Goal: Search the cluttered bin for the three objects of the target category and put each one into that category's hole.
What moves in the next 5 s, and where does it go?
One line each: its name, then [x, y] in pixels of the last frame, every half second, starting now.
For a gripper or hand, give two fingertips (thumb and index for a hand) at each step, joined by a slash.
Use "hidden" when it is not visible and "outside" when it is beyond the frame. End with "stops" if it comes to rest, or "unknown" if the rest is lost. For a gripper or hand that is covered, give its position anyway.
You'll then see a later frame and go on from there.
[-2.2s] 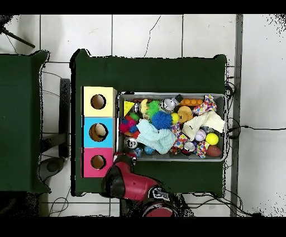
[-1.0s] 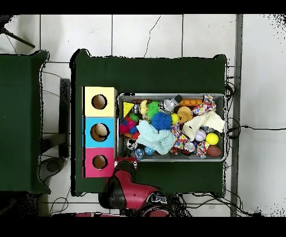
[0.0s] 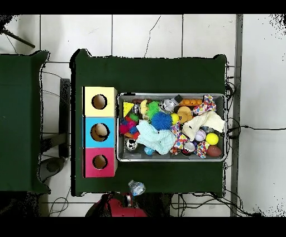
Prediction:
gripper: [126, 191]/[126, 191] [123, 200]/[123, 200] [125, 200]/[125, 200] [131, 202]/[131, 202] [130, 212]/[130, 212] [128, 212]/[128, 212] [125, 214]/[125, 214] [124, 211]/[124, 211] [121, 211]/[126, 209] [120, 210]/[128, 209] [122, 205]/[130, 203]

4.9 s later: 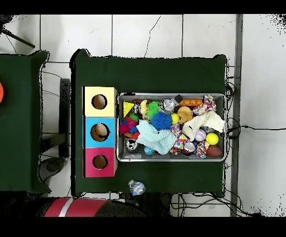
gripper: [121, 206]/[129, 205] [125, 200]/[132, 198] [128, 197]/[135, 195] [131, 198]/[138, 197] [130, 203]/[137, 203] [126, 207]/[133, 208] [121, 210]/[128, 211] [121, 209]/[128, 210] [122, 207]/[128, 210] [123, 207]/[129, 209] [124, 204]/[130, 207]

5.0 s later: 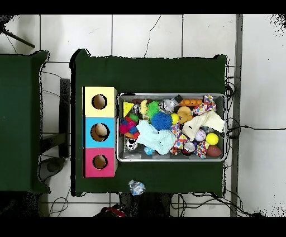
gripper: [124, 204]/[130, 207] [125, 202]/[131, 204] [124, 200]/[131, 202] [125, 198]/[131, 201] [127, 197]/[133, 199] [127, 194]/[133, 196] [126, 195]/[132, 197] [128, 202]/[134, 204] [128, 203]/[135, 205] stops

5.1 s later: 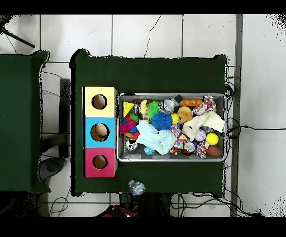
gripper: [130, 204]/[137, 207] [130, 205]/[137, 208] [130, 204]/[137, 207] [130, 201]/[137, 204] [128, 196]/[135, 199] [127, 193]/[134, 196] [127, 192]/[134, 194] [127, 192]/[134, 194] [130, 192]/[137, 194] stops

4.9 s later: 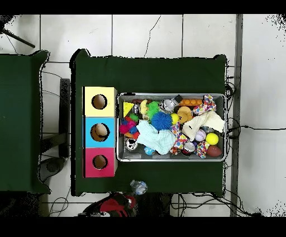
crushed clear plastic bottle: [139, 187] [139, 187] [139, 187] [139, 186] [139, 186] [140, 186] [140, 185] [141, 183] [142, 182] [141, 180] [139, 178]
red bowl: hidden hidden [8, 40] [5, 91] stops
orange cup: hidden hidden hidden hidden hidden hidden hidden [34, 17] [20, 49] [5, 111] [5, 136]
human hand on the right: outside outside [8, 30]/[17, 38] [0, 51]/[1, 59] outside outside outside [39, 15]/[40, 19] [26, 45]/[24, 55] [4, 106]/[2, 120] [0, 134]/[1, 143]
gripper: [131, 192]/[138, 194] [133, 192]/[140, 194] [135, 191]/[142, 193] [134, 188]/[141, 190] [134, 186]/[140, 188] [132, 188]/[139, 188] [134, 184]/[140, 184] [135, 181]/[141, 181] [137, 178]/[138, 178] [137, 177]/[138, 177] [135, 175]/[135, 175]

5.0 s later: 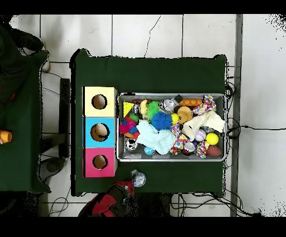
crushed clear plastic bottle: [139, 178] [135, 177] [135, 178] [136, 185] [133, 193] [123, 191] [116, 189] [111, 187] [108, 185] [113, 182] [114, 181]
red bowl: [5, 91] hidden [5, 91] [5, 91] [5, 91] [5, 91] [5, 105] [5, 111] stops
orange cup: [5, 136] hidden [0, 157] stops
human hand on the right: [0, 134]/[1, 143] [0, 147]/[0, 153] outside outside outside outside [0, 110]/[8, 115] outside outside outside outside
gripper: [134, 174]/[134, 174] [131, 173]/[132, 173] [131, 174]/[132, 174] [132, 180]/[133, 180] [130, 187]/[131, 187] [121, 185]/[122, 185] [113, 182]/[114, 182] [110, 179]/[111, 179] [110, 176]/[110, 176] [108, 171]/[108, 171] [104, 176]/[104, 176]

